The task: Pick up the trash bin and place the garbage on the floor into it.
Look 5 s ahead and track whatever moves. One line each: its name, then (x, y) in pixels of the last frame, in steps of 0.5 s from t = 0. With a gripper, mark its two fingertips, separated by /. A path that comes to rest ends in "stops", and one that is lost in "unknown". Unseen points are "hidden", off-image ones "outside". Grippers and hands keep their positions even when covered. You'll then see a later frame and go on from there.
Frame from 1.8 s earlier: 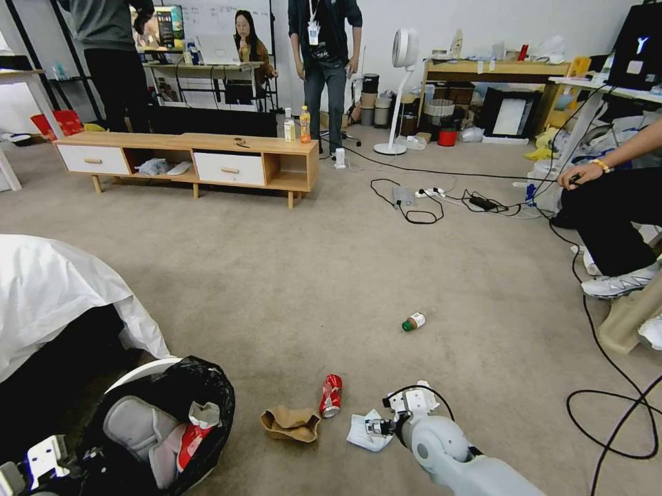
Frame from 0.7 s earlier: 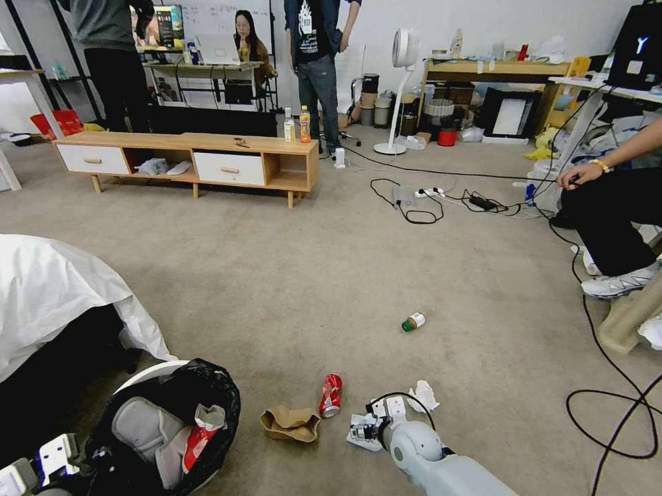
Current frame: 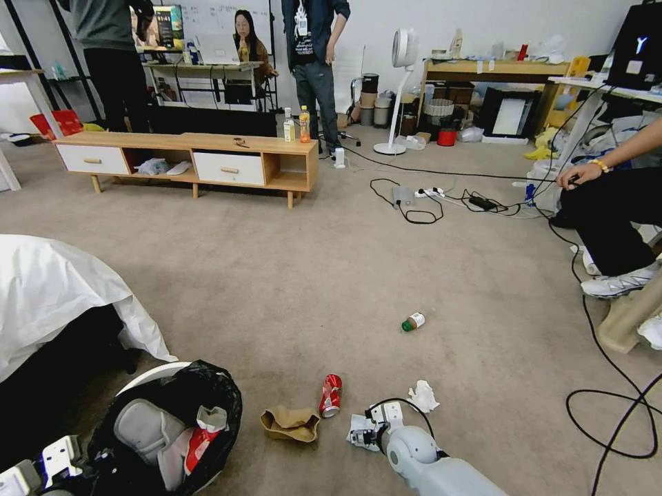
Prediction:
trash bin with black liner: (164, 437) (166, 437) (168, 437) (170, 437) (173, 424) (177, 415) (181, 409) stops
light blue face mask: (367, 432) (367, 433) (367, 434) (367, 435) (378, 401) (342, 330) (274, 282) (197, 314) (175, 365) (191, 377) (207, 389)
robot's left gripper: (111, 448)/(112, 447) (111, 448)/(112, 447) (115, 448)/(116, 447) (118, 449)/(119, 448) (120, 434)/(121, 434) (124, 421)/(125, 421) (129, 414)/(130, 413) (131, 410)/(132, 410) (132, 410)/(133, 409) stops
robot's right gripper: (385, 428)/(353, 434) (381, 428)/(356, 433) (373, 433)/(366, 434) (369, 437)/(369, 437) (385, 396)/(385, 396) (364, 313)/(364, 313) (289, 269)/(289, 269) (204, 304)/(203, 304) (184, 367)/(184, 367) (192, 380)/(192, 380) (211, 382)/(211, 382)

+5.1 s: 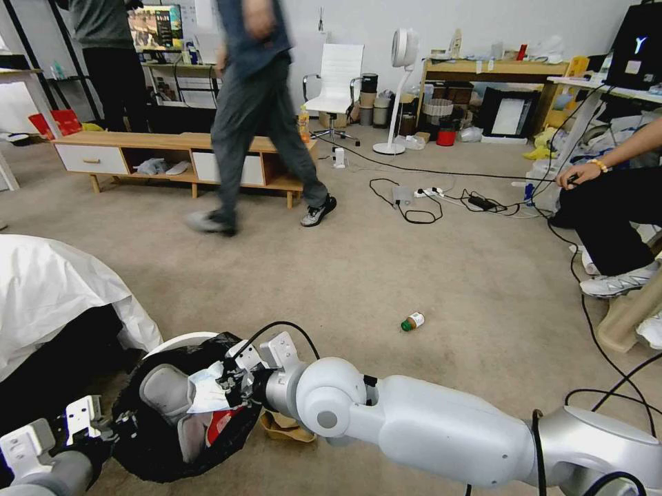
trash bin with black liner: (186, 406) (188, 408) (186, 410) (183, 412) (179, 414) (170, 417) (167, 420) (171, 421) (174, 426) stops
light blue face mask: (213, 389) (214, 396) (209, 401) (199, 404) (190, 407) (180, 408) (178, 410) (181, 412) (184, 417) stops
robot's left gripper: (137, 408)/(138, 408) (138, 412)/(139, 411) (139, 413)/(140, 413) (136, 416)/(137, 415) (127, 418)/(128, 418) (114, 422)/(115, 422) (112, 425)/(113, 424) (116, 426)/(117, 426) (120, 432)/(121, 431) stops
robot's right gripper: (215, 382)/(215, 382) (222, 379)/(214, 385) (235, 366)/(204, 387) (248, 348)/(204, 375) (319, 274)/(275, 291) (432, 227)/(386, 233) (479, 296)/(433, 300) (483, 378)/(441, 383) (463, 395)/(425, 399) (470, 404)/(433, 406) (463, 405)/(428, 407)

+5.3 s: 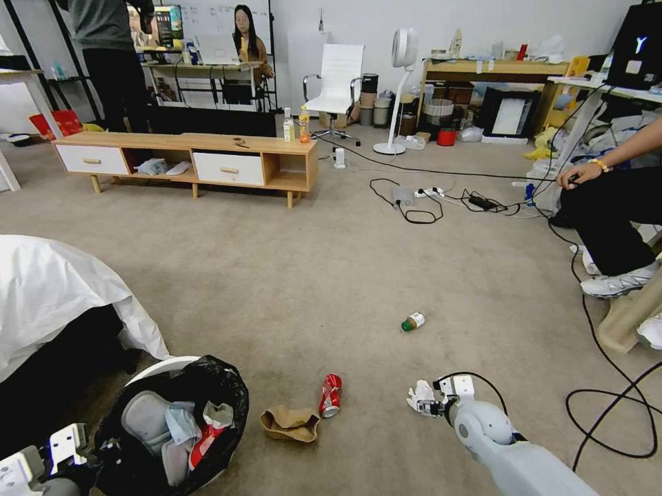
trash bin with black liner: (172, 431) (172, 431) (172, 432) (172, 434) (172, 435) (173, 436) (174, 435) (176, 429) (178, 422) stops
light blue face mask: (182, 423) (182, 423) (182, 425) (182, 426) (182, 428) (184, 429) (185, 428) (187, 423) (189, 415) stops
crumpled white tissue: (422, 397) (422, 397) (422, 397) (422, 396) (421, 396) (419, 396) (422, 389) (421, 358) (376, 294) (281, 257) (206, 274)
robot's left gripper: (118, 438)/(119, 437) (119, 438)/(120, 437) (119, 440)/(120, 439) (118, 442)/(119, 441) (118, 443)/(119, 443) (120, 446)/(121, 446) (121, 446)/(122, 445) (123, 439)/(124, 438) (124, 430)/(125, 430) (128, 426)/(129, 426) (128, 424)/(129, 424)
robot's right gripper: (455, 402)/(420, 404) (452, 402)/(418, 403) (438, 397)/(405, 397) (438, 398)/(406, 399) (426, 400)/(411, 400) (415, 406)/(415, 406) (423, 406)/(423, 406) (426, 371)/(426, 371) (388, 298)/(388, 298) (296, 266)/(295, 266) (215, 279)/(215, 279)

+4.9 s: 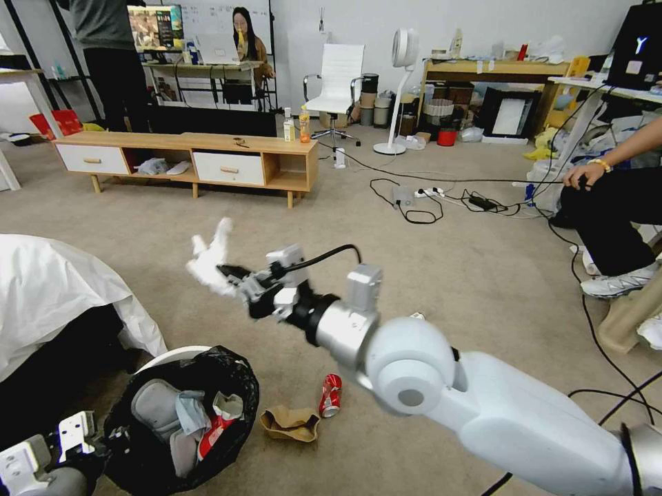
trash bin with black liner: (181, 420) (179, 415) (178, 413) (179, 414) (180, 415) (180, 415) (180, 416) (179, 417) (178, 418) (176, 418) (166, 423)
light blue face mask: (192, 412) (190, 408) (188, 406) (189, 406) (190, 407) (190, 408) (189, 409) (188, 410) (187, 410) (185, 411) (175, 415)
crumpled white tissue: (212, 259) (183, 335) (170, 365) (187, 376) (195, 388) (198, 401) (201, 414) (203, 421) (205, 426) (207, 430) (198, 435)
robot's right gripper: (225, 269)/(225, 269) (193, 341)/(193, 341) (178, 374)/(178, 375) (195, 386)/(195, 386) (201, 399)/(201, 399) (217, 405)/(207, 411) (232, 390)/(198, 413) (248, 368)/(203, 396) (264, 381)/(220, 408) (274, 339)/(230, 361) (297, 275)/(253, 286)

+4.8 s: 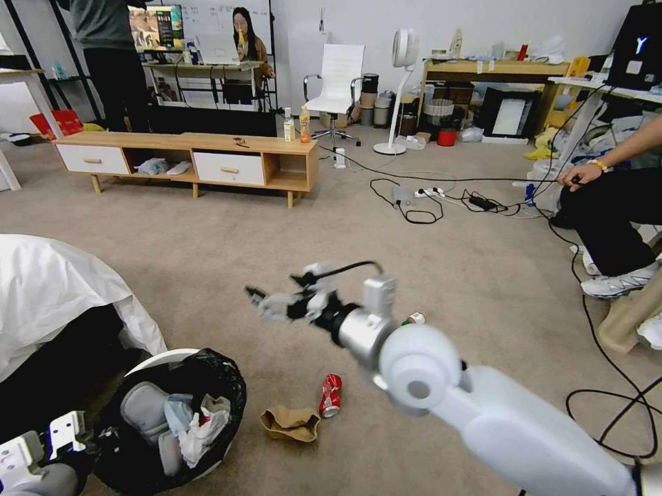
trash bin with black liner: (170, 422) (160, 425) (160, 429) (161, 432) (162, 436) (163, 440) stops
light blue face mask: (179, 414) (170, 416) (170, 422) (170, 426) (172, 430) (173, 434) stops
crumpled white tissue: (202, 434) (193, 437) (193, 444) (194, 449) (196, 453) (197, 457) stops
robot's left gripper: (121, 424)/(122, 424) (107, 431)/(108, 430) (104, 439)/(105, 438) (106, 443)/(107, 442) (107, 448)/(108, 448) (109, 453)/(110, 452) stops
robot's right gripper: (283, 299)/(238, 314) (331, 246)/(288, 255) (414, 260)/(367, 267) (381, 358)/(340, 358) (386, 388)/(349, 384) (372, 387)/(339, 382) (363, 395)/(331, 391) (362, 396)/(331, 392) (356, 400)/(326, 397) (351, 399)/(321, 397) (346, 403)/(317, 402)

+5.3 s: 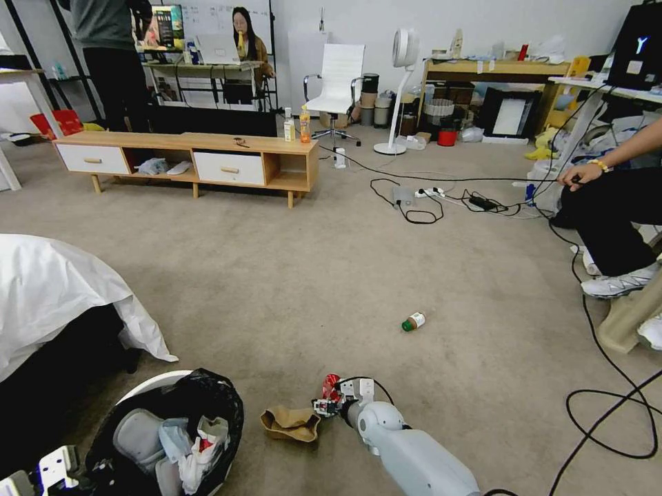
trash bin with black liner: (164, 444) (166, 444) (168, 444) (170, 444) (169, 443) (169, 437) (169, 431) (169, 424) stops
light blue face mask: (175, 439) (176, 439) (178, 439) (180, 439) (180, 438) (179, 432) (180, 424) (180, 417) stops
crumpled white tissue: (198, 462) (199, 462) (201, 462) (203, 462) (202, 459) (202, 454) (202, 448) (202, 442) stops
crushed red soda can: (331, 396) (329, 395) (331, 394) (337, 388) (343, 367) (321, 343) (256, 329) (191, 316) (169, 351) (172, 382) (186, 395)
robot's left gripper: (111, 459)/(112, 458) (112, 459)/(113, 458) (114, 460)/(115, 459) (118, 459)/(119, 459) (116, 457)/(117, 456) (117, 448)/(118, 447) (116, 439)/(117, 438) (116, 432)/(117, 431) (116, 427)/(117, 427) stops
robot's right gripper: (341, 403)/(313, 403) (336, 404)/(308, 405) (334, 408)/(319, 409) (344, 408)/(328, 409) (344, 382)/(328, 383) (346, 336)/(329, 339) (268, 284)/(245, 288) (194, 325)/(165, 337) (173, 383)/(141, 402) (180, 402)/(150, 422) (203, 413)/(177, 432)

